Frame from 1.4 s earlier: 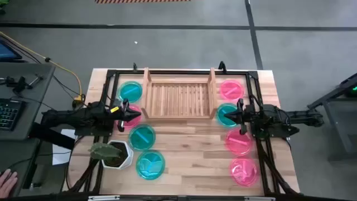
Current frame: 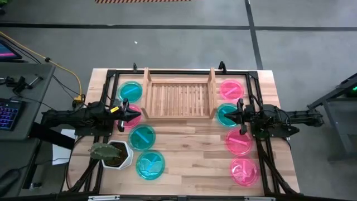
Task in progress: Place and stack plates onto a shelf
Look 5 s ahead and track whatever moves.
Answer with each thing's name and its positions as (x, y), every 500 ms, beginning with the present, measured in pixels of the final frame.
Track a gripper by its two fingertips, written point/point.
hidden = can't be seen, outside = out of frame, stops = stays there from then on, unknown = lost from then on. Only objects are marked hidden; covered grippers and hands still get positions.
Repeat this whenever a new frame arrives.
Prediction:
robot's right gripper: (224, 115)/(224, 115) (224, 115)/(224, 115) (224, 115)/(224, 115) (224, 115)/(224, 115) (224, 115)/(224, 115) (224, 115)/(224, 115) (224, 115)/(224, 115) (224, 115)/(224, 115) (224, 115)/(224, 115) (232, 99)/(232, 99) (236, 84)/(242, 82)

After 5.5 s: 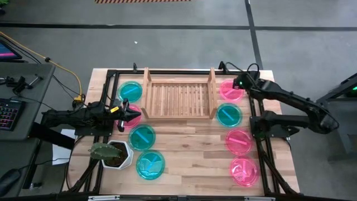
pink plastic plate: (231, 90) (231, 90) (231, 90) (232, 90) (232, 89) (233, 85) (235, 79) (234, 66) (211, 74) (196, 85) (193, 94)
robot's right gripper: (244, 82)/(250, 82) (241, 95)/(246, 97) (238, 95)/(243, 97) (242, 95)/(242, 95) (244, 93)/(244, 93) (244, 87)/(244, 87) (246, 84)/(246, 84) (251, 66)/(251, 66) (221, 71)/(221, 71) (203, 76)/(203, 76) (198, 86)/(198, 86)

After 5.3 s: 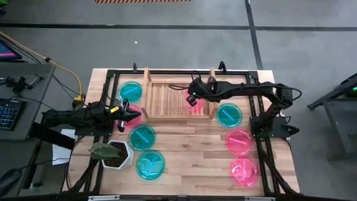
robot's right gripper: (197, 89)/(197, 89) (199, 90)/(199, 90) (195, 89)/(196, 88) (174, 103)/(177, 98) (172, 106)/(173, 101) (177, 101)/(177, 100) (179, 104)/(179, 104) (180, 99)/(180, 99) (193, 90)/(193, 90) (214, 91)/(214, 91) (219, 95)/(219, 95)

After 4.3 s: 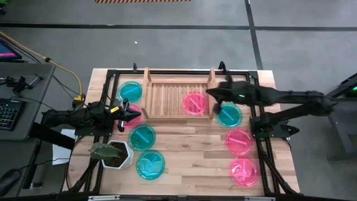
robot's left gripper: (141, 114)/(141, 114) (141, 114)/(141, 114) (137, 106)/(137, 106) (130, 75)/(131, 75) (126, 75)/(130, 76) (127, 83)/(131, 84) (128, 87)/(133, 88) (132, 95)/(135, 98) (136, 97)/(139, 100) stops
robot's right gripper: (207, 91)/(207, 91) (219, 93)/(219, 93) (219, 97)/(219, 97) (218, 94)/(218, 94) (214, 97)/(214, 97) (211, 100)/(211, 100) stops

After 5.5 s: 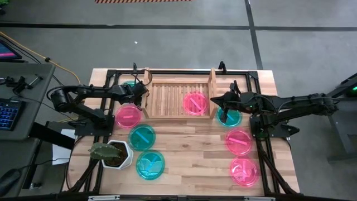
teal plastic plate: (130, 92) (129, 90) (129, 88) (127, 84) (126, 78) (128, 69) (150, 64) (170, 75) (170, 93) (168, 100) (168, 102)
robot's left gripper: (135, 97)/(137, 100) (136, 98)/(136, 98) (135, 95)/(135, 95) (131, 91)/(131, 91) (130, 87)/(130, 87) (130, 76)/(130, 76) (150, 70)/(150, 70) (171, 85)/(171, 85) (173, 106)/(173, 106) (171, 110)/(171, 110) (171, 110)/(172, 110)

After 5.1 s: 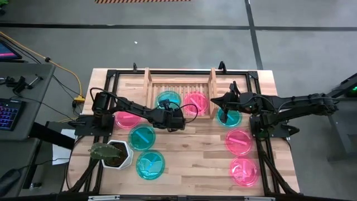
robot's left gripper: (172, 111)/(172, 111) (171, 105)/(173, 110) (160, 100)/(161, 105) (144, 84)/(147, 87) (147, 90)/(149, 93) stops
robot's right gripper: (211, 100)/(211, 100) (211, 100)/(211, 100) (211, 100)/(211, 100) (211, 100)/(211, 100) (218, 94)/(218, 94) (223, 88)/(223, 88) (233, 78)/(236, 78) (239, 101)/(244, 98) (234, 106)/(239, 104) (232, 108)/(237, 106) (232, 109)/(237, 108)

